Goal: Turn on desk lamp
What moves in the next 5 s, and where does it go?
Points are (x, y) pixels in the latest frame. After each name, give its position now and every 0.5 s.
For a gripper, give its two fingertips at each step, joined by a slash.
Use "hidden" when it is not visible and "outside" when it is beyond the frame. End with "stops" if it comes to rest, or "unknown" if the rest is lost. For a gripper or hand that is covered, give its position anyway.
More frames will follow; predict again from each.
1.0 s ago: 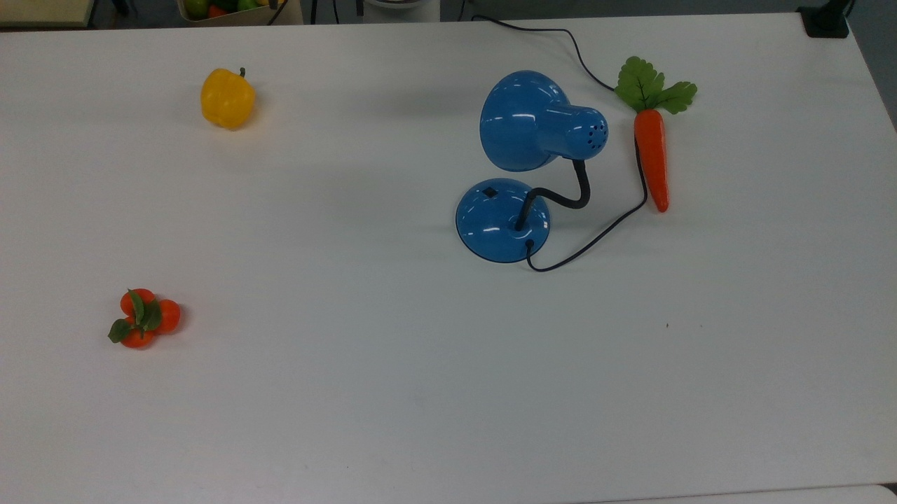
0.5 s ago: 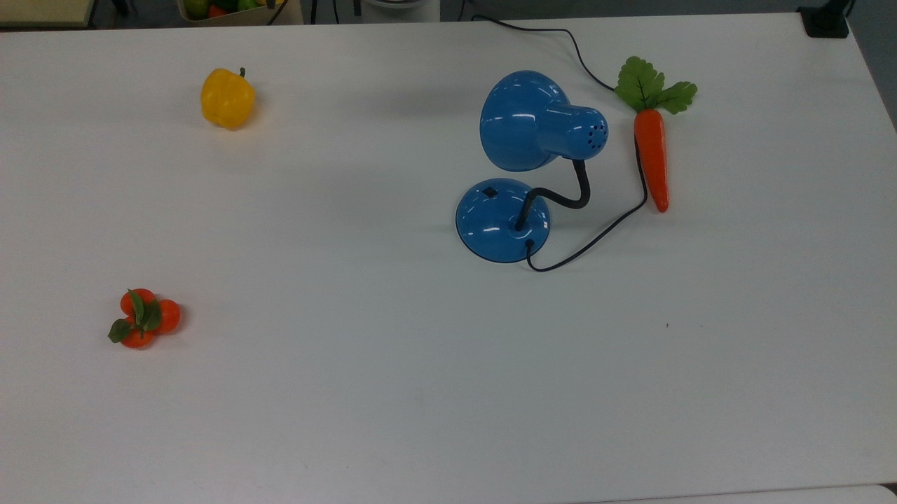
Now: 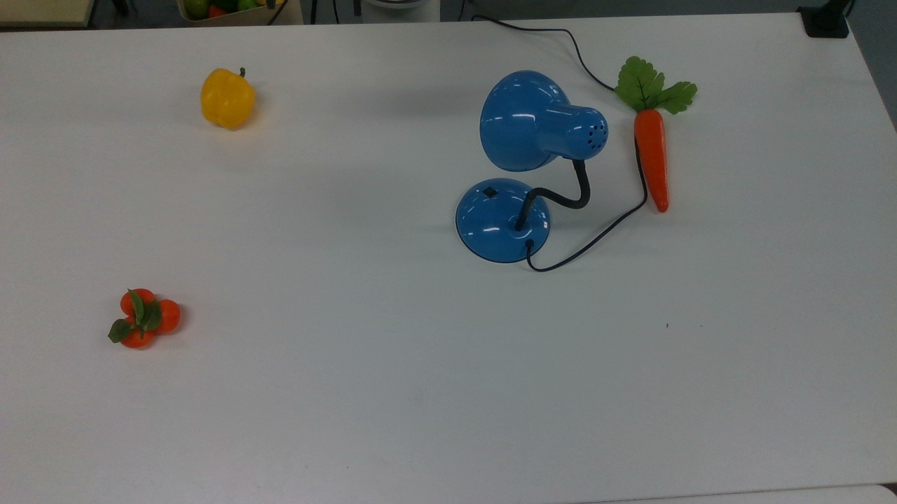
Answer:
black two-finger gripper: outside outside (307, 22)/(313, 22) (310, 26)/(316, 26) (361, 80)/(367, 80) (408, 121)/(415, 121) (444, 161)/(450, 161) (464, 181)/(470, 181) (479, 187)/(484, 187) (484, 190)/(490, 190) (487, 193)/(493, 193)

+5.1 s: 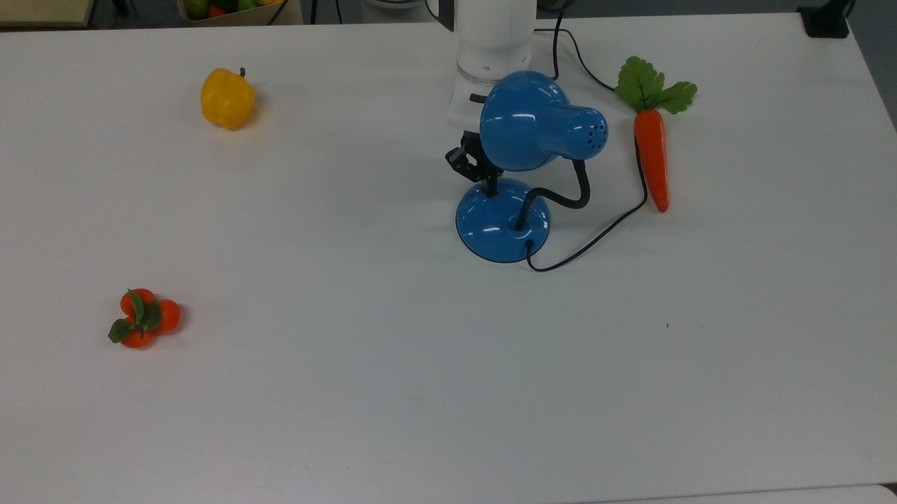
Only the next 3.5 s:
black two-finger gripper: (488, 193)/(493, 193) (489, 195)/(494, 195) (489, 196)/(495, 196) (485, 190)/(490, 190) (463, 167)/(468, 167) (407, 114)/(414, 114) (348, 59)/(362, 59) (305, 27)/(363, 31)

